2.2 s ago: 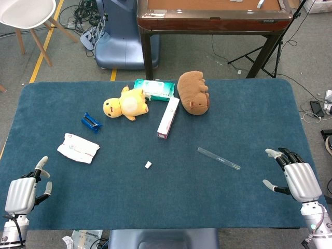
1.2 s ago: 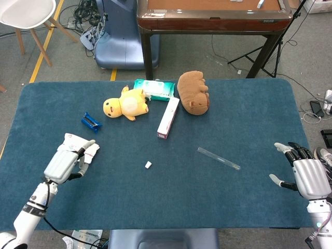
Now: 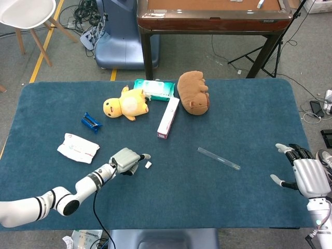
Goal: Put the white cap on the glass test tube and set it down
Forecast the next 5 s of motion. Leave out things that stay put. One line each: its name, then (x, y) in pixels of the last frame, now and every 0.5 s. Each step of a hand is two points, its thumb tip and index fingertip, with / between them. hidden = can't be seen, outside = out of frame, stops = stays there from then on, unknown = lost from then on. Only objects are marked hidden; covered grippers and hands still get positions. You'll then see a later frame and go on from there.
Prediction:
left robot hand: (137, 165)/(150, 157) (141, 167)/(153, 159) (140, 169)/(151, 162) (136, 171)/(148, 164) (135, 173)/(147, 165) (138, 173)/(147, 165) (142, 174)/(148, 165) (144, 174)/(149, 165) stops

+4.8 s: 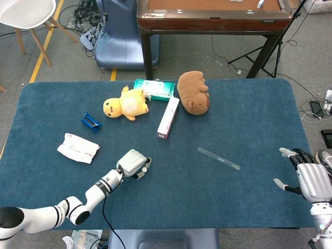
white cap: (145, 169) (145, 169) (143, 164) (127, 159) (120, 164) (123, 168) (123, 168) (123, 169) (122, 168) (116, 160) (106, 149)
glass test tube: (219, 158) (219, 158) (219, 158) (219, 158) (219, 158) (219, 158) (219, 158) (219, 158) (218, 158) (210, 157) (194, 153)
left robot hand: (144, 173)/(147, 167) (145, 173)/(147, 167) (144, 167)/(145, 161) (128, 162)/(128, 156) (122, 168)/(122, 161) (125, 171)/(125, 164) (125, 172)/(125, 165) (124, 172)/(124, 165) (124, 171)/(124, 165) (118, 163)/(118, 157) (108, 151)/(107, 145)
right robot hand: (274, 179)/(280, 149) (274, 179)/(280, 149) (271, 178)/(275, 148) (248, 167)/(248, 146) (226, 163)/(226, 149) (221, 161)/(222, 149) (216, 160)/(217, 152) (214, 159)/(215, 153) (212, 159)/(213, 154) (203, 157)/(204, 151) (186, 155)/(185, 147)

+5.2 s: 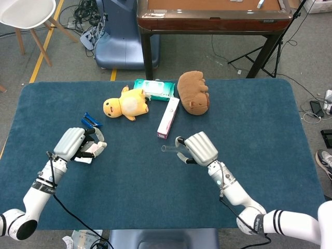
white cap: (102, 144) (102, 143) (107, 141) (115, 143) (120, 145) (121, 146) (122, 146) (122, 146) (122, 145) (121, 145) (126, 148)
glass test tube: (187, 151) (173, 151) (160, 152) (150, 153) (147, 153) (146, 153) (146, 153) (145, 154) (144, 154) (144, 154) (150, 153)
left robot hand: (104, 147)/(103, 141) (104, 146)/(103, 139) (108, 144)/(107, 138) (117, 147)/(116, 140) (121, 148)/(121, 142) (123, 149)/(123, 142) (124, 149)/(124, 142) (124, 149)/(124, 142) (124, 148)/(124, 142) (124, 149)/(125, 142) (120, 149)/(123, 137)
right robot hand: (178, 154)/(177, 146) (162, 155)/(161, 148) (148, 153)/(148, 145) (139, 153)/(139, 146) (137, 153)/(137, 147) (137, 154)/(136, 147) (136, 154)/(136, 147) (135, 154)/(135, 147) (134, 154)/(134, 147) (134, 154)/(134, 147) (142, 154)/(142, 147)

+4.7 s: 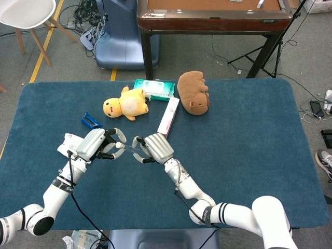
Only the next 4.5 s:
white cap: (120, 145) (130, 149) (139, 155) (143, 160) (144, 161) (144, 158) stops
glass test tube: (144, 154) (155, 152) (164, 153) (166, 156) stops
left robot hand: (124, 149)/(125, 142) (118, 149)/(121, 133) (114, 150)/(118, 129) (112, 152)/(116, 132) (112, 154)/(116, 133) (113, 154)/(116, 134) (92, 147)/(94, 128) (58, 154)/(56, 136) (49, 170)/(45, 153) (50, 178)/(46, 160)
right robot hand: (134, 154)/(134, 147) (148, 154)/(147, 148) (159, 156)/(158, 150) (162, 160)/(161, 154) (162, 161)/(162, 155) (163, 164)/(158, 150) (182, 144)/(178, 129) (238, 145)/(238, 133) (265, 159)/(267, 148) (265, 165)/(267, 154)

